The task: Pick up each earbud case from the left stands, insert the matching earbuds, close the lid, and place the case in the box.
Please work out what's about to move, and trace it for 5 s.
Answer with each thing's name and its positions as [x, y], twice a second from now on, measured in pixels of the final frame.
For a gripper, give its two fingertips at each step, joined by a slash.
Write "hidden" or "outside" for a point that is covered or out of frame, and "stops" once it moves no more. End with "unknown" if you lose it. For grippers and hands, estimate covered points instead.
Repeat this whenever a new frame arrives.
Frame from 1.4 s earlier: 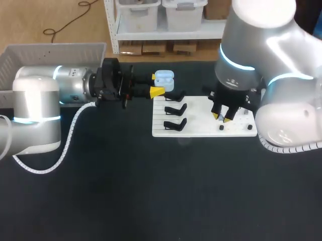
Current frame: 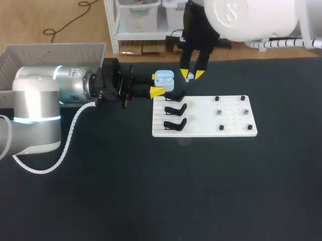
light blue earbud: [190, 77] [177, 73] [166, 73] [162, 74] [160, 76] [160, 76] [160, 76] [160, 77] [160, 78] stops
robot's right gripper: [188, 78]/[194, 78] [171, 73]/[177, 72] [164, 73]/[170, 72] [160, 75]/[165, 73] [158, 77]/[164, 75] [159, 77]/[165, 76] [158, 77]/[164, 75] [158, 78]/[163, 76] [158, 80]/[163, 78] [157, 80]/[163, 78] [146, 76]/[170, 69]

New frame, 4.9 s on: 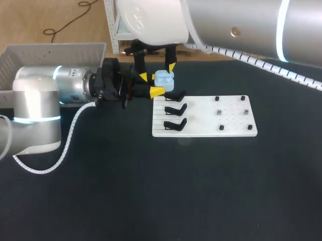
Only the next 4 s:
light blue earbud case: [164, 81] [164, 81] [164, 82] [164, 83] [162, 78] [159, 70] [140, 50] [88, 26] [58, 35]
robot's left gripper: [165, 82]/[164, 88] [165, 82]/[164, 88] [165, 82]/[164, 88] [165, 82]/[164, 89] [165, 82]/[164, 88] [160, 73]/[160, 79] [144, 49]/[144, 55] [79, 24]/[83, 29] [53, 37]/[59, 41]
robot's right gripper: [148, 79]/[167, 72] [164, 58]/[198, 57] [169, 70]/[200, 71] [168, 74]/[200, 75] [167, 62]/[200, 63] [184, 62]/[218, 59] [191, 73]/[226, 71] stops

